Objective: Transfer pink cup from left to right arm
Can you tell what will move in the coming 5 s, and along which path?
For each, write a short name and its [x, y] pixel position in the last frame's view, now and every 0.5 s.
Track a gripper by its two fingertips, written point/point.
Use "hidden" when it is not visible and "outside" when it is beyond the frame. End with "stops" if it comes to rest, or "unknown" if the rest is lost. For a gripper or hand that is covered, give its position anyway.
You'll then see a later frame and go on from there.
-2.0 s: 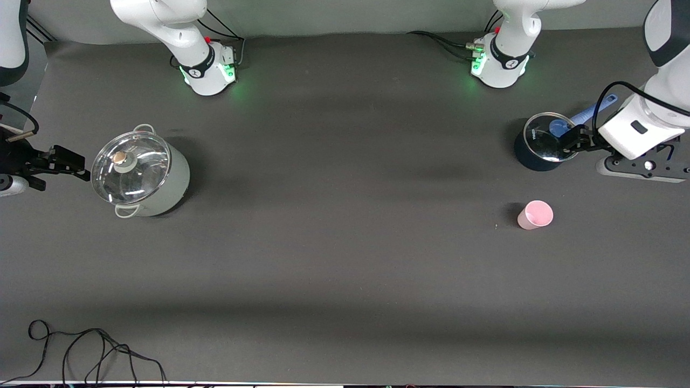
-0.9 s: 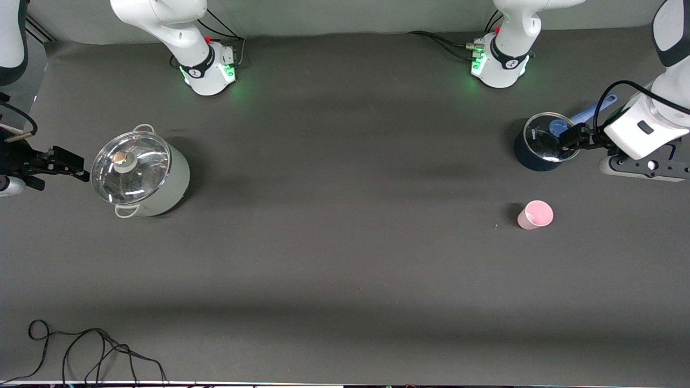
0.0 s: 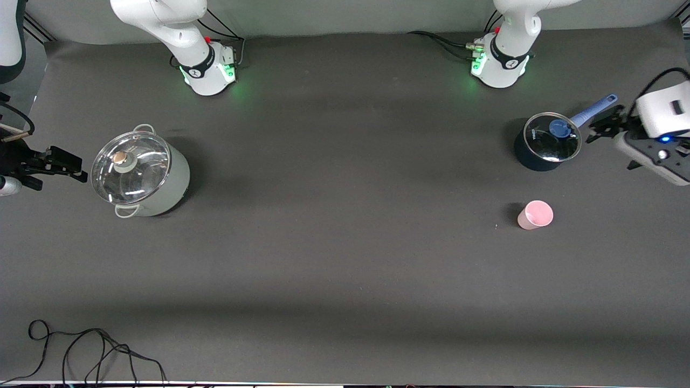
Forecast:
pink cup: [535, 214] [535, 214] [535, 214] [535, 214] [535, 214] [535, 214] [535, 214] [534, 215] [529, 219] [511, 224] [454, 242]
robot's left gripper: [590, 141]/[628, 165] [637, 150]/[657, 187] [637, 177]/[647, 212] [609, 192]/[617, 223] [573, 201]/[579, 229] [550, 201]/[557, 228] [533, 202]/[538, 228] [524, 205]/[529, 232] [515, 213]/[518, 232] [497, 217]/[500, 236] [436, 236]/[438, 256]
robot's right gripper: [43, 186]/[85, 179] [42, 186]/[84, 179] [41, 186]/[83, 179] [41, 186]/[82, 179] [41, 184]/[83, 177] [41, 184]/[82, 177] [40, 184]/[82, 177] [38, 183]/[80, 176] [37, 181]/[79, 173] [38, 181]/[80, 174] [44, 168]/[80, 175]

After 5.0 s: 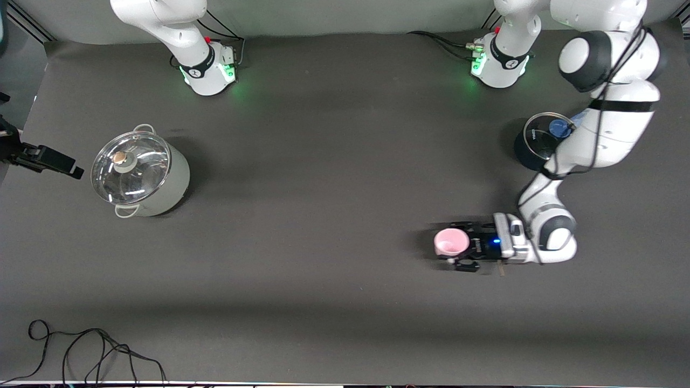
pink cup: [452, 242] [397, 255] [356, 249] [315, 238] [282, 224] [265, 211] [258, 205] [257, 203] [258, 204] [249, 212] [211, 234]
robot's left gripper: [434, 237]/[436, 257] [380, 251]/[386, 273] [345, 247]/[352, 269] [306, 241]/[317, 263] [267, 222]/[280, 245] [249, 209]/[262, 232] [246, 205]/[259, 228] [246, 204]/[259, 227] [245, 203]/[257, 225] [250, 206]/[268, 235] [264, 215]/[283, 250]
robot's right gripper: [44, 168]/[80, 175] [53, 157]/[81, 173] [117, 153]/[147, 170] [187, 167]/[220, 186] [204, 172]/[235, 193] [218, 181]/[249, 202] [223, 187]/[254, 208] [236, 194]/[248, 203] [243, 198]/[244, 199] [247, 202]/[248, 202] [239, 220]/[240, 220]

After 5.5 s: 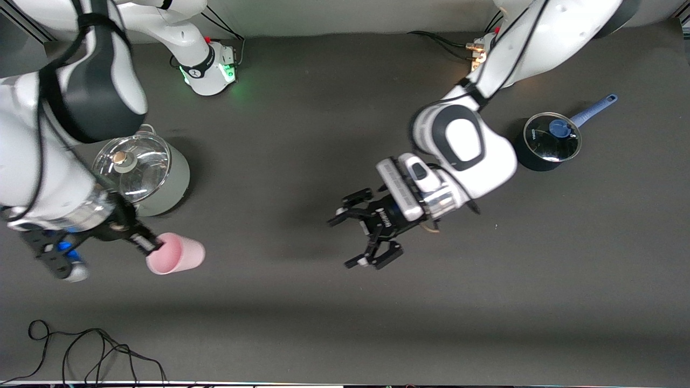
pink cup: [176, 254] [101, 242] [53, 238] [85, 257] [112, 265] [122, 268] [132, 271] stops
robot's left gripper: [329, 226]/[345, 265] [417, 198]/[420, 237] [520, 146]/[513, 187] [566, 95]/[581, 137] [562, 103]/[605, 123] [572, 134]/[619, 141] [575, 152]/[622, 156] [568, 151]/[615, 155] [571, 152]/[617, 155] [561, 159]/[609, 161] [573, 158]/[620, 162]
robot's right gripper: [157, 245]/[158, 246] [63, 253]/[64, 253] [24, 242]/[25, 242] [68, 260]/[69, 260] [99, 273]/[100, 272] [116, 276]/[119, 276] [107, 278]/[126, 273] [90, 276]/[122, 267] [58, 251]/[93, 239] [25, 212]/[64, 204] [43, 192]/[82, 186]

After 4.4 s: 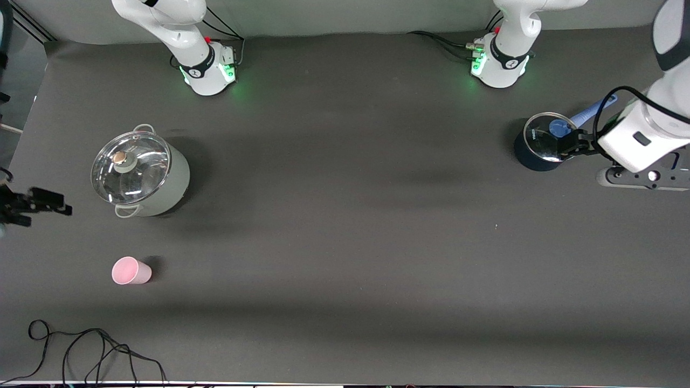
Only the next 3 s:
robot's right gripper: [31, 221]/[69, 211] [38, 198]/[77, 191] [53, 188]/[91, 183] [58, 187]/[97, 184] [53, 183]/[93, 180] [47, 181]/[88, 177] [45, 181]/[87, 177]

